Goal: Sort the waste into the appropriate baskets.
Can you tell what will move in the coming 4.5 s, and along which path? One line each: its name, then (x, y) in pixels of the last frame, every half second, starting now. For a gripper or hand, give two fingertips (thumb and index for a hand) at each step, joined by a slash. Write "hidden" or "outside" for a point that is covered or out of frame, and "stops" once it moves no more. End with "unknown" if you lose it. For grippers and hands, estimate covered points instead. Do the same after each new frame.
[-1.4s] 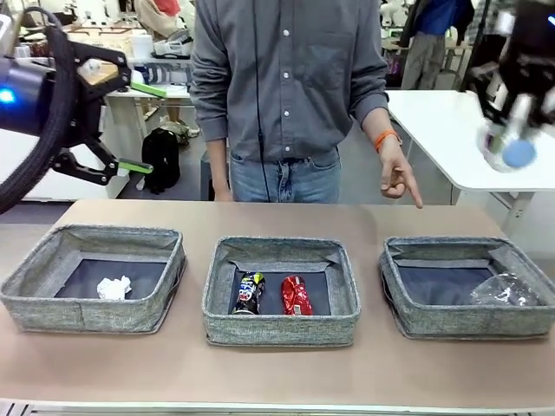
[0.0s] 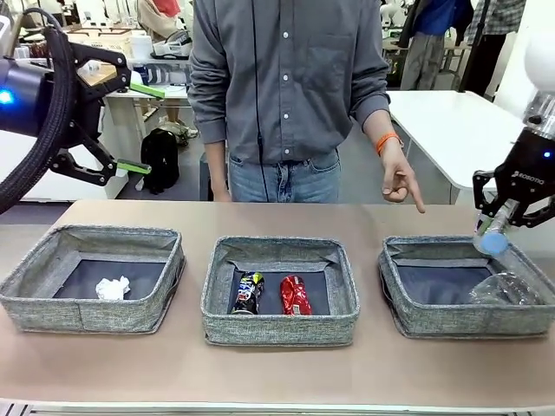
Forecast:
clear plastic bottle with blue cap and pink label: (493, 232) (476, 250) (447, 277) (428, 283) stops
hand on the left: (232, 214)/(225, 230) (229, 214)/(224, 230) (225, 213)/(220, 229) (216, 213)/(212, 229) (210, 213)/(206, 228) (211, 213)/(208, 229) (219, 213)/(215, 228) (224, 213)/(219, 228) (227, 213)/(222, 228) (230, 213)/(225, 229)
hand on the right: (386, 193)/(423, 212) (384, 193)/(421, 212) (375, 189)/(407, 209) (324, 182)/(319, 185) (316, 210)/(321, 225) (312, 215)/(316, 230) (317, 216)/(321, 231) (321, 216)/(324, 232) (324, 216)/(326, 232) (326, 216)/(328, 232)
robot's right gripper: (495, 239)/(483, 234) (504, 236)/(471, 221) (513, 233)/(464, 209) (504, 226)/(456, 199) (444, 198)/(410, 154) (402, 136)/(391, 71) (402, 161)/(385, 104) (408, 169)/(391, 112) stops

